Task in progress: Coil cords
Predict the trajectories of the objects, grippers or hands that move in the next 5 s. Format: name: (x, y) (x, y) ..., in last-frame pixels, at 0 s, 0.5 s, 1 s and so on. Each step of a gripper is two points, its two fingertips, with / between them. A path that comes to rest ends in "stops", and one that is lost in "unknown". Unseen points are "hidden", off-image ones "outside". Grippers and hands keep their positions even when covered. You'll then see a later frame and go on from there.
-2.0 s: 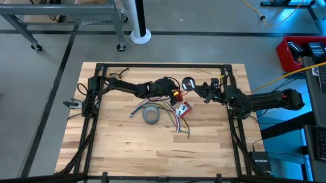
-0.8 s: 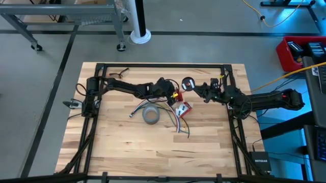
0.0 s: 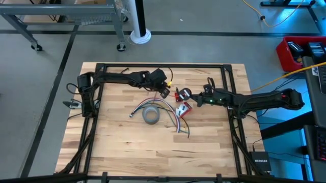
black spool of red wire: (185, 94) (184, 97) (184, 99) (187, 93) (189, 88) (192, 86) (193, 85) (194, 83) (195, 81) (193, 79) (192, 78)
loose red wire strand: (165, 95) (164, 92) (170, 88) (170, 87) (169, 86) (178, 82) (184, 82) (186, 83) (190, 78) (191, 79) (188, 80)
robot's left gripper: (165, 87)/(165, 87) (167, 84)/(167, 84) (175, 75)/(175, 75) (178, 72)/(178, 72) (174, 74)/(174, 74) (179, 68)/(179, 68) (187, 63)/(187, 63) (186, 75)/(186, 75) (193, 68)/(193, 68) (195, 73)/(195, 73) (196, 74)/(196, 74)
robot's right gripper: (189, 96)/(189, 96) (187, 100)/(187, 100) (187, 102)/(187, 102) (187, 93)/(187, 93) (193, 90)/(193, 90) (197, 88)/(197, 88) (197, 89)/(197, 89) (199, 85)/(199, 85) (199, 84)/(199, 84) (196, 84)/(196, 84) (194, 83)/(194, 83)

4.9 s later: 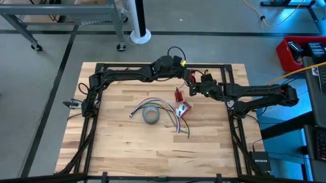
black spool of red wire: (192, 78) (192, 78) (192, 78) (192, 79) (193, 80) (193, 77) (194, 74) (194, 74) (192, 72) (192, 69) (193, 66)
robot's left gripper: (195, 71)/(195, 71) (195, 82)/(195, 82) (195, 83)/(195, 83) (194, 83)/(194, 84) (193, 90)/(192, 95) (191, 92)/(190, 97) (192, 86)/(192, 91) (191, 87)/(191, 92) (189, 91)/(188, 96) (189, 97)/(189, 102) (188, 97)/(188, 101)
robot's right gripper: (194, 83)/(194, 83) (195, 81)/(195, 81) (196, 81)/(196, 81) (196, 81)/(196, 81) (195, 81)/(195, 81) (197, 78)/(197, 78) (198, 77)/(198, 77) (197, 77)/(197, 77) (195, 74)/(195, 74) (195, 71)/(196, 71) (196, 69)/(196, 69)

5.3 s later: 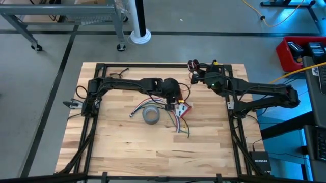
black spool of red wire: (194, 66) (196, 74) (201, 80) (204, 83) (202, 83) (202, 83) (201, 83) (197, 82) stops
loose red wire strand: (189, 83) (188, 87) (189, 92) (188, 93) (187, 93) stops
robot's left gripper: (176, 94)/(177, 98) (175, 94)/(176, 98) (174, 95)/(175, 98) (184, 92)/(184, 96) (186, 94)/(187, 98) (190, 92)/(191, 96) stops
robot's right gripper: (197, 69)/(197, 69) (199, 73)/(199, 73) (205, 83)/(205, 83) (206, 88)/(206, 88) (204, 86)/(204, 86) (204, 87)/(204, 87) (203, 87)/(203, 87) (199, 86)/(199, 86) stops

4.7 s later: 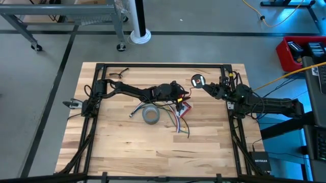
black spool of red wire: (198, 81) (198, 81) (198, 81) (198, 82) (195, 86) (193, 90) (192, 93) (191, 92) (189, 87) (186, 83) (185, 78)
loose red wire strand: (185, 94) (185, 93) (185, 93) (184, 91) (180, 88) (176, 86) (175, 84) (174, 82) (176, 85) (177, 84) (179, 83)
robot's left gripper: (189, 93)/(190, 97) (191, 94)/(192, 98) (191, 92)/(192, 96) (190, 94)/(190, 94) (180, 89)/(180, 89) (173, 88)/(174, 88) (176, 89)/(176, 89) (175, 77)/(175, 77) (181, 80)/(181, 80) (184, 82)/(184, 82) (186, 91)/(186, 91)
robot's right gripper: (200, 85)/(200, 84) (200, 85)/(200, 84) (200, 85)/(200, 84) (200, 85)/(200, 85) (197, 89)/(197, 89) (196, 93)/(196, 93) (195, 95)/(195, 95) (196, 94)/(196, 94) (194, 88)/(194, 88) (191, 85)/(191, 85) (190, 79)/(190, 79)

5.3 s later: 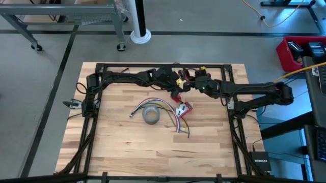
black spool of red wire: (184, 75) (188, 76) (189, 82) (188, 87) (187, 87) (186, 86) (186, 85) (186, 85) (186, 86) (183, 88) (181, 90)
loose red wire strand: (181, 82) (184, 89) (183, 92) (182, 94) (182, 94) (181, 93) (179, 92) (177, 91) (175, 90) (173, 90) (170, 90)
robot's left gripper: (184, 91)/(184, 91) (180, 87)/(180, 87) (177, 86)/(177, 86) (174, 84)/(174, 84) (174, 83)/(175, 85) (169, 86)/(171, 90) (167, 87)/(168, 91) (169, 88)/(169, 88) (166, 81)/(166, 81) (165, 83)/(166, 83) (158, 92)/(158, 92)
robot's right gripper: (188, 77)/(188, 77) (193, 78)/(193, 78) (195, 85)/(195, 85) (191, 91)/(192, 91) (190, 90)/(190, 90) (189, 89)/(189, 89) (190, 88)/(190, 88) (190, 88)/(190, 88) (190, 90)/(190, 90) (186, 94)/(186, 94) (183, 95)/(183, 95)

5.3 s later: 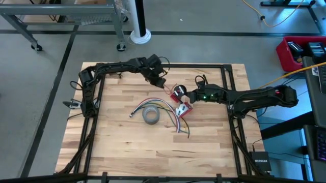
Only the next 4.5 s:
black spool of red wire: (180, 91) (182, 89) (183, 87) (185, 85) (186, 85) (187, 85) (187, 87) stops
loose red wire strand: (169, 89) (171, 89) (173, 89) (175, 88) (180, 92) (176, 88) (177, 79) (179, 78) (180, 82) (181, 85)
robot's left gripper: (163, 88)/(163, 88) (166, 80)/(166, 80) (168, 82)/(168, 82) (172, 91)/(172, 91) (178, 86)/(178, 86) (172, 90)/(173, 90) (168, 77)/(168, 77) (174, 80)/(174, 80) (172, 83)/(172, 83) (178, 83)/(178, 83)
robot's right gripper: (184, 93)/(184, 93) (184, 93)/(184, 93) (187, 90)/(187, 90) (188, 88)/(188, 88) (189, 89)/(189, 89) (189, 89)/(189, 89) (191, 89)/(191, 89) stops

